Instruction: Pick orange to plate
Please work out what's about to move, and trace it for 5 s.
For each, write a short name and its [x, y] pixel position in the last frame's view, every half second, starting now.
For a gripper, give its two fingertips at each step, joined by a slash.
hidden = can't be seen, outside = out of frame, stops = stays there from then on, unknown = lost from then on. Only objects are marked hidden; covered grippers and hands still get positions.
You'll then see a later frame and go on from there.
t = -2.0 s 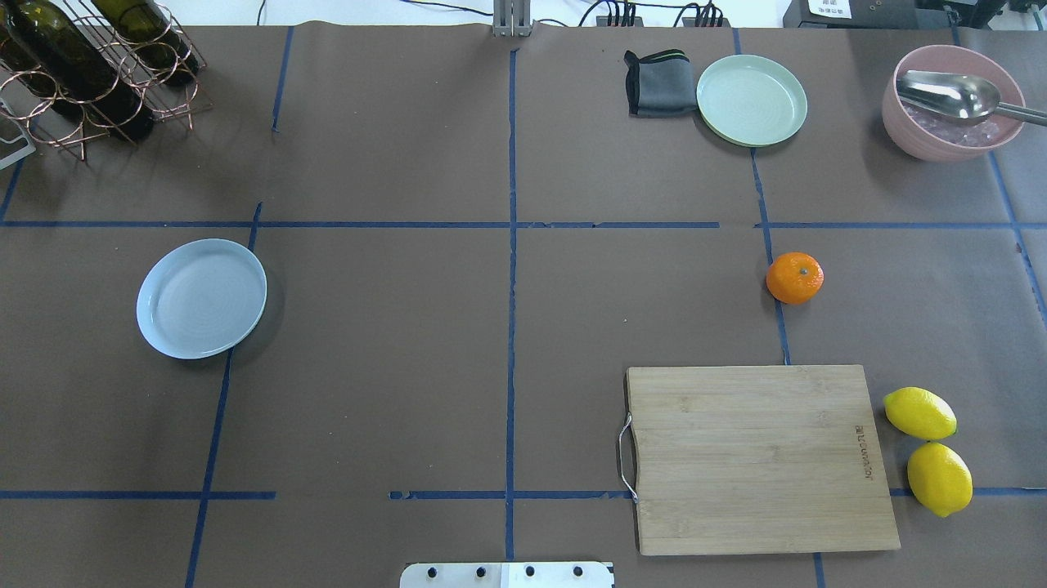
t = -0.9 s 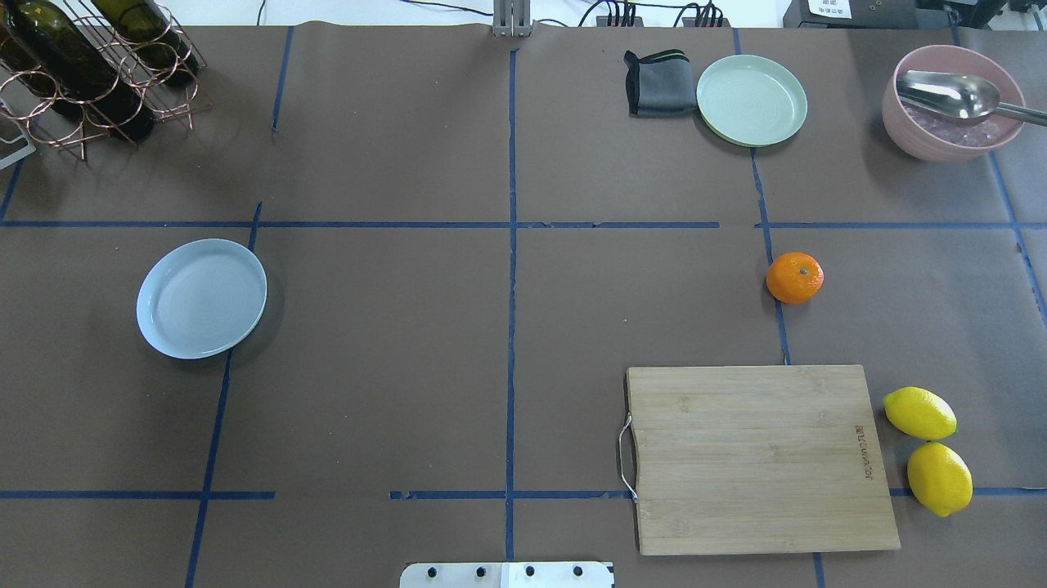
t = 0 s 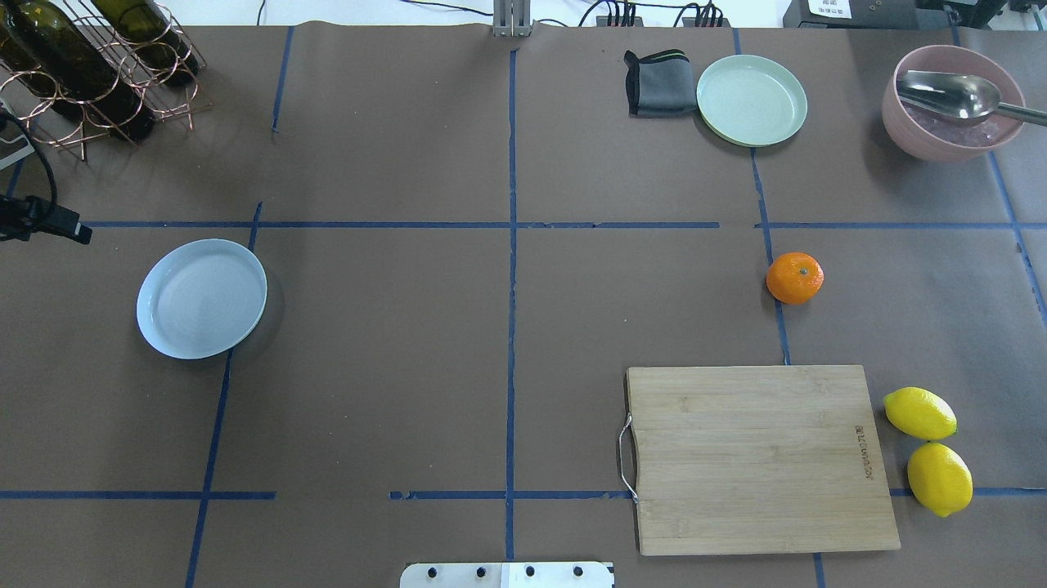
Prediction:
light blue plate: [201, 299] [201, 299] [201, 299] [202, 299] [204, 300] [203, 289] [201, 271] [356, 230] [438, 231] [465, 249] [488, 266]
robot's left gripper: [30, 233]/[86, 237] [87, 276]/[144, 274] [113, 298]/[167, 296] [123, 305]/[171, 303] [144, 306]/[157, 305] [133, 308]/[135, 308] [160, 253]/[162, 253] [293, 229]/[295, 228] [409, 273]/[410, 272] [456, 303]/[457, 302] [445, 308]/[456, 299]
robot's right gripper: outside outside outside outside outside outside [1025, 156]/outside [891, 164]/[952, 172] [821, 188]/[880, 198] [799, 204]/[859, 213] [784, 220]/[843, 227]

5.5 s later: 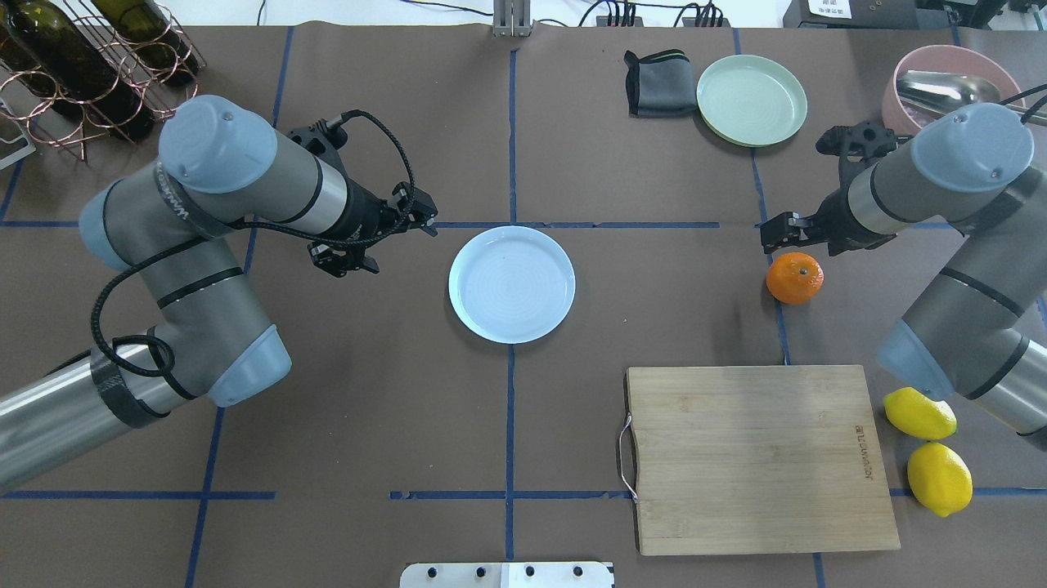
orange: [795, 278] [795, 278] [795, 278] [786, 276] [756, 253] [674, 262] [597, 271] [530, 276] [518, 277] [517, 283] [514, 284]
robot's left gripper: [382, 268]/[434, 236] [363, 257]/[417, 225] [357, 251]/[411, 218] [325, 239]/[380, 210] [218, 210]/[282, 200] [77, 192]/[148, 198] [13, 207]/[84, 222] outside outside outside outside
robot's right gripper: [768, 246]/[827, 248] [769, 263]/[828, 263] [764, 279]/[821, 279] [761, 277]/[807, 277] [731, 258]/[779, 258] [632, 267]/[682, 269] [549, 276]/[597, 277] [508, 280]/[555, 279] [483, 275]/[538, 275] [484, 265]/[546, 265] [600, 229]/[669, 219]

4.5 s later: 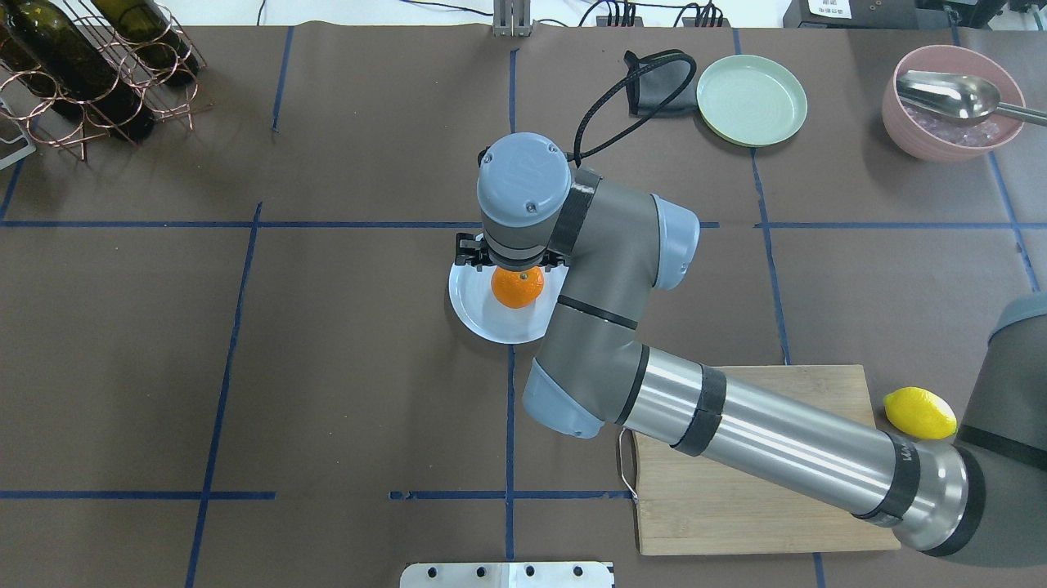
robot's right gripper: [485, 264]/[546, 264] [602, 228]/[671, 218] [794, 182]/[864, 164] [988, 172]/outside outside outside outside outside stops

